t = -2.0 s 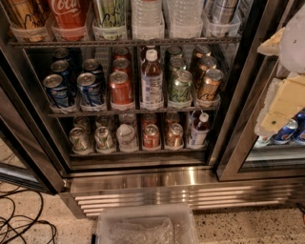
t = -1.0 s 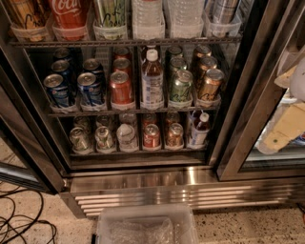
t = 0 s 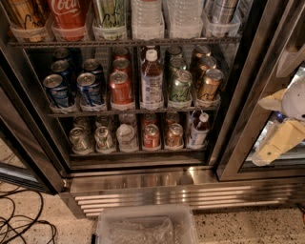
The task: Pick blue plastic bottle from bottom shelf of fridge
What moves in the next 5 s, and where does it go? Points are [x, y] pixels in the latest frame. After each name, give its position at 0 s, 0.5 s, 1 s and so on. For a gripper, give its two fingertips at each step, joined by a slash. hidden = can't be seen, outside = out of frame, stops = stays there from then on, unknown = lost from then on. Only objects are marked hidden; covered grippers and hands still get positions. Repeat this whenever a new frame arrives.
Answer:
robot gripper with yellow fingers: [254, 163]/[259, 102] [238, 173]/[249, 110] [199, 194]/[215, 129] [162, 195]/[187, 137] [141, 197]/[177, 145] [128, 199]/[175, 154] [127, 193]/[180, 152] [118, 211]/[169, 168] [110, 230]/[158, 183] [126, 213]/[175, 177] [143, 196]/[192, 171]

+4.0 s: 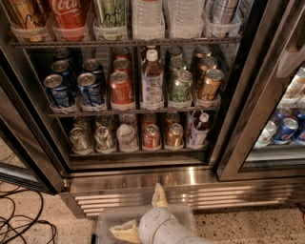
robot gripper with yellow fingers: [110, 230]/[158, 183] [126, 213]/[175, 177] [143, 196]/[192, 171] [160, 181]/[210, 166] [178, 169]/[232, 164] [177, 168]/[228, 164] [178, 167]/[220, 165] [183, 165]/[205, 165] [186, 161]/[206, 162] [187, 156]/[213, 158] [189, 152]/[214, 154]

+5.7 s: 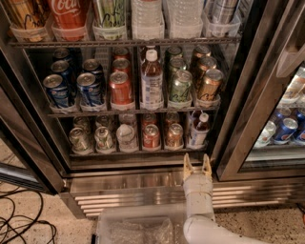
robot gripper with yellow fingers: [186, 154]/[206, 154] [185, 152]/[204, 152] [184, 151]/[203, 151] [183, 149]/[204, 149] [182, 148]/[204, 148] [183, 145]/[205, 145] [185, 142]/[206, 143] [186, 139]/[208, 141] [187, 136]/[209, 137] [187, 133]/[209, 134] [188, 132]/[209, 133]

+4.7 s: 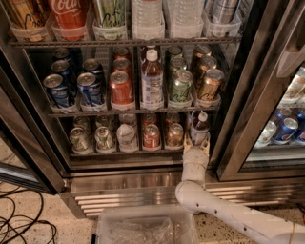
blue-labeled plastic bottle with white cap: [199, 130] [200, 129] [200, 130] [200, 132] [200, 137] [200, 148] [198, 163] [194, 166] [184, 164] [182, 159] [180, 157]
robot gripper with yellow fingers: [187, 133]/[209, 134] [188, 132]/[210, 133] [189, 131]/[210, 132] [189, 132]/[211, 132] [188, 138]/[213, 138] [186, 151]/[214, 149] [182, 168]/[212, 165] [179, 173]/[208, 164] [170, 174]/[197, 160] [166, 167]/[196, 153] [163, 164]/[194, 149]

